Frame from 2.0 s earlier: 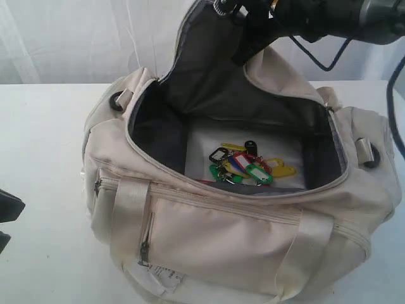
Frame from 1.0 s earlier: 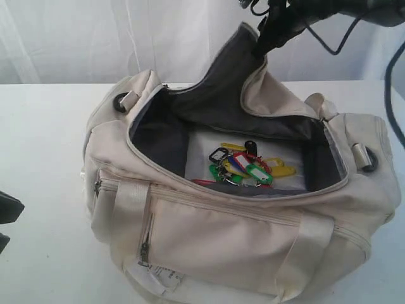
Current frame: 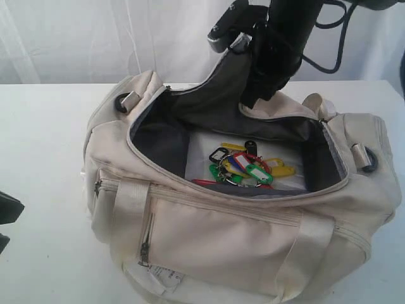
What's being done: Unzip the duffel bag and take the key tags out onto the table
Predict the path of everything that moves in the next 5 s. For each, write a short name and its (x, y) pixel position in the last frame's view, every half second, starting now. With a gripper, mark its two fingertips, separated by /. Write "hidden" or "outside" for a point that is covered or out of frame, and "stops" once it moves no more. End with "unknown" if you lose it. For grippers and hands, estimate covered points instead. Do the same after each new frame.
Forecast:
robot's left gripper: (14, 210)/(17, 211) (14, 210)/(17, 212) (14, 211)/(17, 212) (15, 211)/(18, 212) (17, 212)/(19, 213) (18, 212)/(20, 214) (18, 212)/(20, 214) (19, 215)/(22, 216) (19, 215)/(22, 216) (19, 215)/(22, 216) (32, 185)/(34, 187)
robot's right gripper: (262, 95)/(262, 95) (263, 127)/(274, 106) (299, 94)/(300, 93) (334, 97)/(336, 96) (336, 108)/(363, 98) (273, 71)/(275, 70) (232, 102)/(232, 102) (209, 77)/(209, 77) (211, 106)/(211, 106) (271, 38)/(271, 38) (353, 73)/(353, 73)

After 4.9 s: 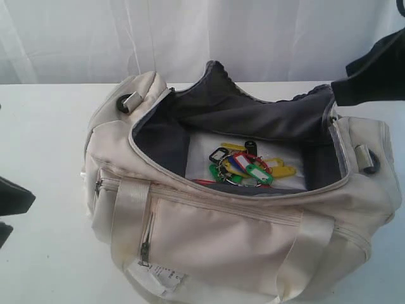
ring of colourful key tags: (245, 168) (245, 168) (245, 168) (246, 172) (246, 172) (245, 171) (245, 171) (246, 172) (244, 172) (237, 170) (244, 152)
robot's left gripper: (26, 201)/(28, 203) (112, 127)/(114, 128) (243, 128)/(245, 129) (229, 232)/(231, 234) (248, 181)/(250, 183) (268, 157)/(274, 161) (255, 160)/(290, 168) (259, 169)/(295, 173) (243, 183)/(275, 193) (244, 180)/(261, 188) (256, 111)/(273, 122)
robot's right gripper: (352, 73)/(352, 73) (387, 83)/(388, 83) outside outside outside outside outside outside outside outside outside

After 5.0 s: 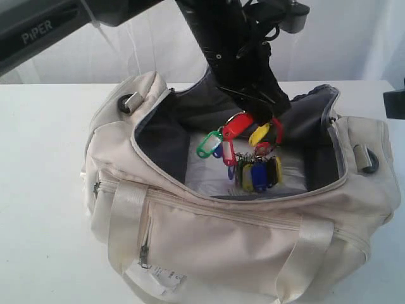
ring of colourful key tags: (244, 152) (244, 151) (216, 132) (181, 89) (151, 89) (105, 101) (59, 114) (22, 130) (23, 160) (46, 195) (59, 217)
robot's left gripper: (256, 111)/(273, 122) (253, 113)/(268, 125) (228, 89)/(240, 105) (183, 24)/(198, 39) (161, 48)/(174, 64) (98, 27)/(116, 43) (55, 79)/(73, 94) (10, 79)/(32, 95) (8, 106)/(29, 122) (30, 148)/(48, 163) (65, 177)/(84, 187)
robot's right gripper: outside outside outside outside outside outside outside stops

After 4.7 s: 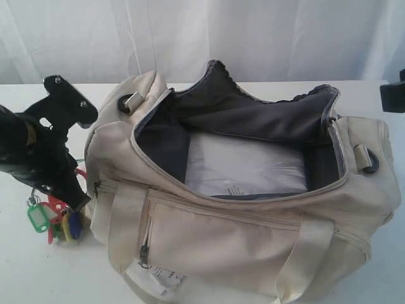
ring of colourful key tags: (58, 210) (60, 221) (62, 230) (61, 234) (60, 236) stops
robot's left gripper: (60, 162)/(77, 175) (74, 190)/(94, 198) (90, 201)/(109, 208) (84, 205)/(109, 213) (67, 171)/(97, 182) (44, 144)/(47, 145) outside outside outside outside outside
robot's right gripper: (404, 81)/(404, 81) (404, 81)/(404, 81) (404, 81)/(404, 81) (404, 81)/(404, 81) (404, 81)/(404, 81) (404, 81)/(404, 81) (401, 74)/(401, 74) (400, 71)/(400, 71) stops

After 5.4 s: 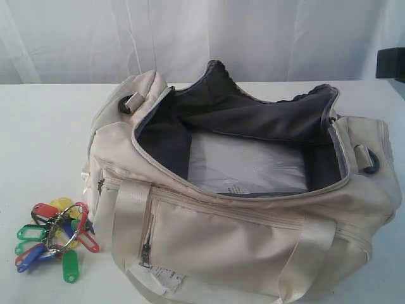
robot's right gripper: (399, 70)/(399, 70) (399, 70)/(399, 70) (399, 70)/(399, 70) (399, 70)/(399, 70) (399, 70)/(399, 70) (400, 70)/(400, 70) outside outside outside outside (388, 253)/(388, 253)

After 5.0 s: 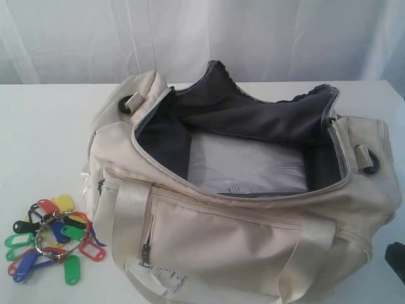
robot's right gripper: (388, 253)/(388, 253) (387, 254)/(387, 254) outside outside outside stops

